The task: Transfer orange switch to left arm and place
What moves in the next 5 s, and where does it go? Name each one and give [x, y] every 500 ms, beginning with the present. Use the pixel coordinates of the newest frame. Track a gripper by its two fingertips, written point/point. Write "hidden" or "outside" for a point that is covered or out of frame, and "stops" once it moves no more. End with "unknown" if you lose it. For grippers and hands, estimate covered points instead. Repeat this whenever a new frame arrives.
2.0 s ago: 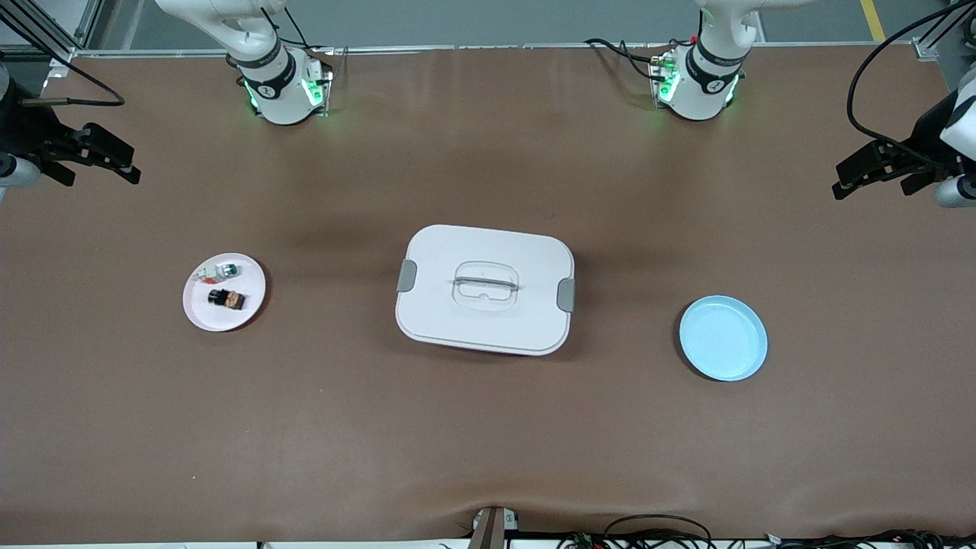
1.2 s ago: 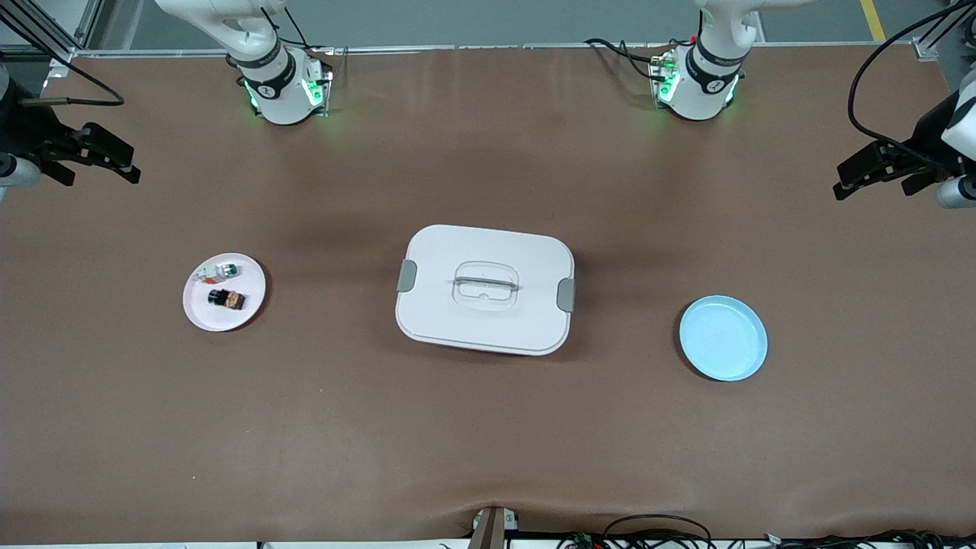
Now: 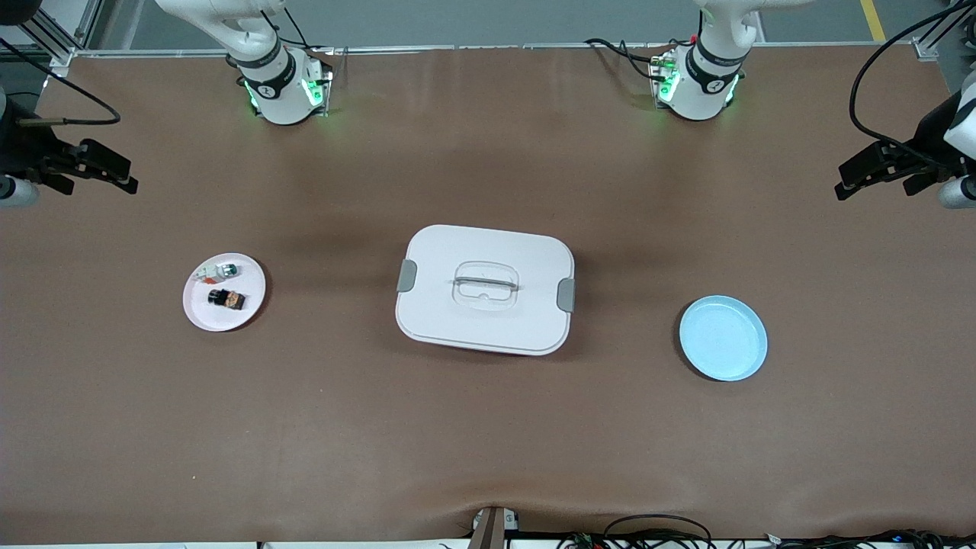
robot's right gripper: [75, 189]/[134, 188] [113, 220]/[165, 220] [120, 237]/[170, 239] [125, 247]/[172, 252] [140, 267]/[183, 273] [167, 280]/[207, 287] [181, 293]/[219, 301] [188, 298]/[225, 307] [201, 299]/[237, 307] stops

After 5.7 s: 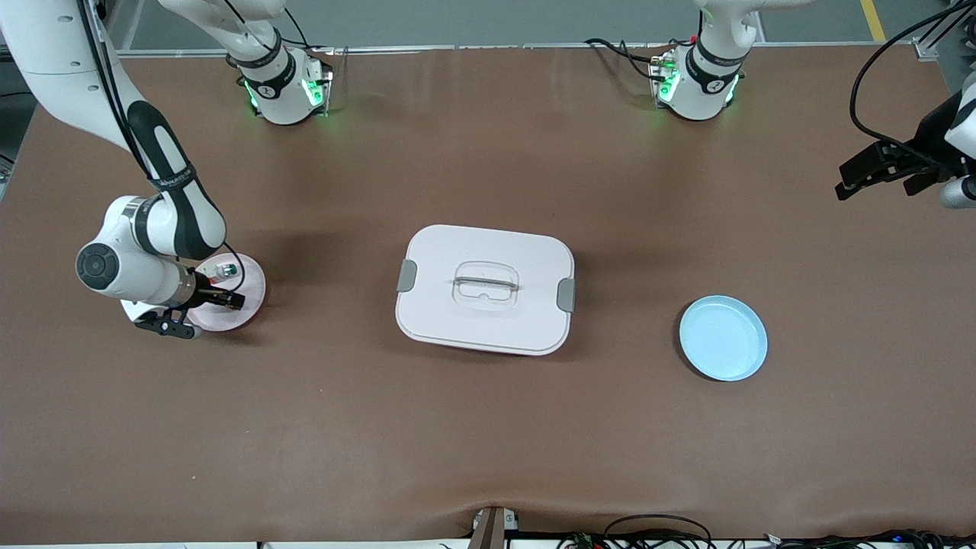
black and orange switch: [226, 299] [236, 297] [268, 288] [332, 286] [396, 285] [454, 282] [501, 279] [524, 268] [545, 257] [566, 246] [570, 244]
robot's left gripper: [841, 195]/[903, 191] [841, 195]/[903, 191] [837, 194]/[898, 191] [823, 190]/[881, 190] [799, 183]/[853, 188] [774, 174]/[820, 185] [741, 186]/[779, 200] [685, 200]/[723, 218] [639, 220]/[677, 237] [600, 230]/[639, 249] [577, 240]/[615, 258]
robot's right gripper: [212, 295]/[239, 301] [223, 290]/[248, 298] [254, 275]/[278, 289] [309, 270]/[329, 291] [389, 265]/[403, 296] [455, 263]/[464, 298] [505, 255]/[507, 294] [544, 251]/[543, 291] [565, 232]/[564, 273] [576, 221]/[575, 262] [578, 218]/[577, 260]

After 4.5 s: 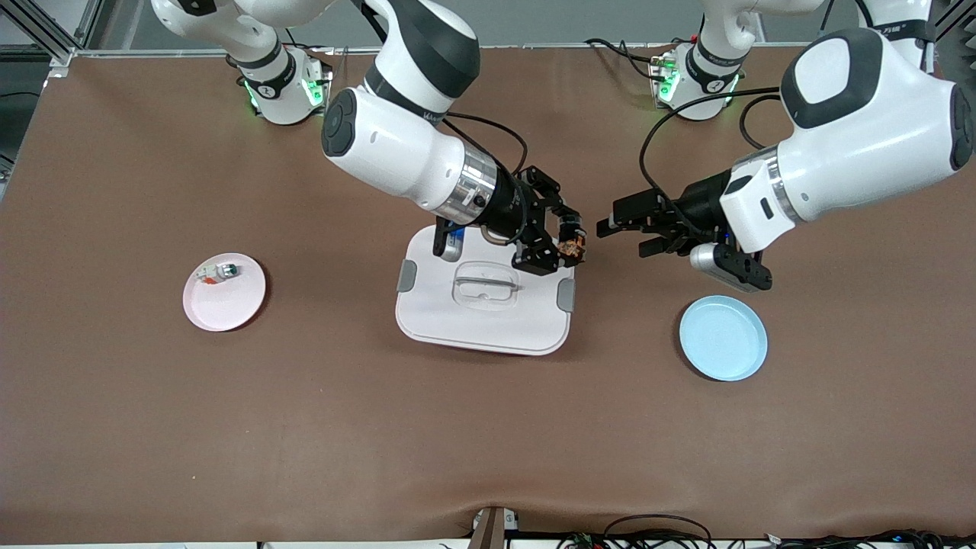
black and orange switch: [567, 246] [570, 243] [573, 241] [574, 241] [576, 243] [580, 245] [597, 238] [654, 211] [727, 190] [764, 189] [800, 188]
robot's left gripper: [599, 231]/[638, 250] [575, 240]/[613, 258] [561, 240]/[600, 259] [563, 246]/[581, 255] [564, 248]/[578, 255] [567, 251]/[581, 259] [576, 247]/[590, 255] [632, 217]/[647, 227] [731, 190]/[749, 200] [789, 200]/[810, 202] [805, 211]/[819, 198]
robot's right gripper: [576, 220]/[575, 262] [579, 218]/[578, 259] [583, 214]/[582, 256] [583, 215]/[582, 257] [583, 217]/[582, 258] [581, 207]/[580, 262] [566, 213]/[573, 265] [483, 233]/[511, 274] [325, 251]/[366, 275] [236, 264]/[289, 271] [165, 259]/[220, 260]

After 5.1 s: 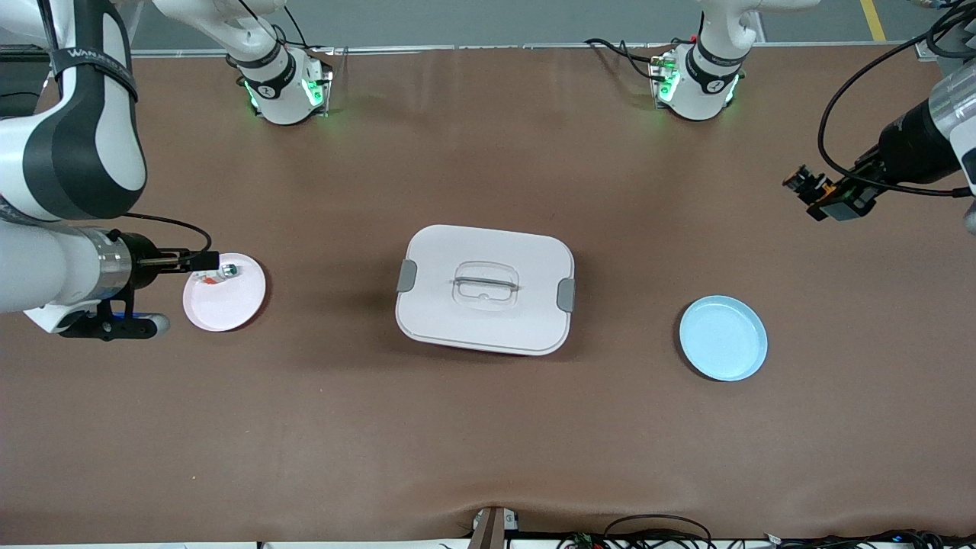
black and orange switch: [808, 188] [804, 227] [785, 248] [771, 264] [762, 277] [756, 291] [751, 305] [747, 316] [744, 325] [738, 331] [734, 333]
robot's left gripper: [814, 215]/[825, 200] [821, 251]/[825, 232] [801, 270]/[804, 251] [787, 282]/[790, 264] [779, 293]/[780, 276] [770, 305]/[769, 288] [765, 319]/[764, 303] [760, 330]/[759, 313] [758, 339]/[757, 323] [749, 342]/[747, 327] [745, 342]/[745, 328]
robot's right gripper: [161, 257]/[216, 258] [162, 249]/[217, 249] [161, 247]/[216, 248] [149, 248]/[204, 250] [126, 242]/[183, 246] [111, 231]/[168, 237] [118, 228]/[174, 233] [113, 225]/[170, 230] [112, 223]/[169, 227] [99, 222]/[154, 228] [94, 218]/[151, 223]

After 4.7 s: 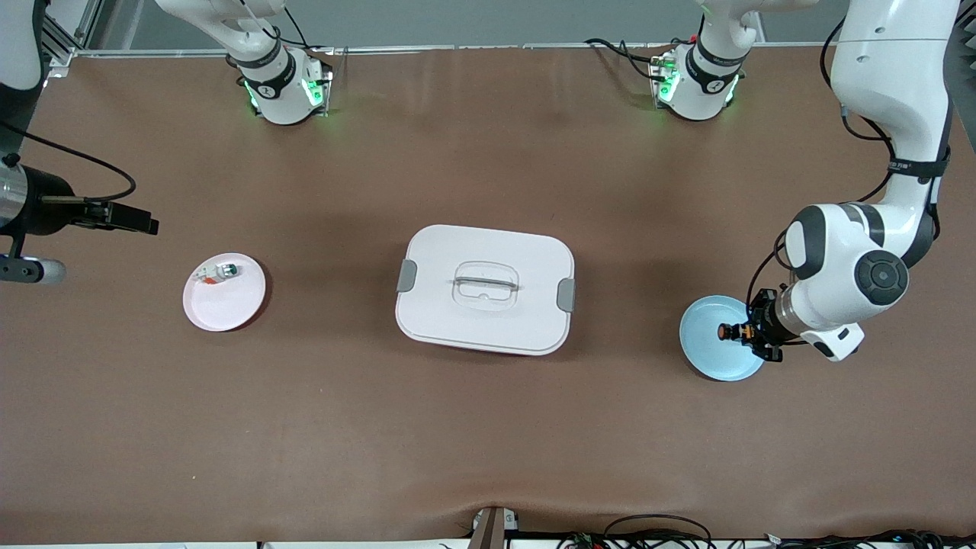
robot's left gripper: [747, 343]/[746, 328] [743, 342]/[743, 327] [738, 341]/[738, 327] [738, 344]/[737, 329] [735, 343]/[735, 329] [735, 342]/[735, 328] [736, 351]/[737, 322] [741, 358]/[744, 318] [766, 341]/[779, 303] [787, 316]/[812, 284] [817, 296]/[850, 269]
robot's right gripper: [99, 222]/[155, 227] [92, 215]/[148, 220] [93, 215]/[150, 220] [87, 208]/[145, 213] [87, 199]/[145, 203] [91, 195]/[148, 200] stops

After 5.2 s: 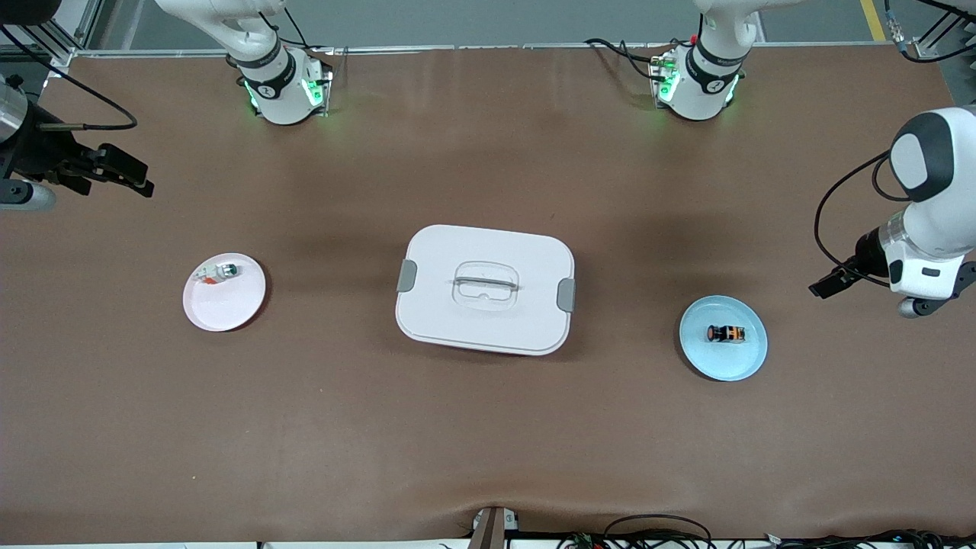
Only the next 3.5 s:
robot's left gripper: [815, 291]/[851, 265] [811, 268]/[854, 249] [830, 259]/[884, 253] [852, 260]/[913, 256] [848, 252]/[912, 247] [843, 253]/[905, 247] [841, 251]/[903, 245] [834, 243]/[895, 238]

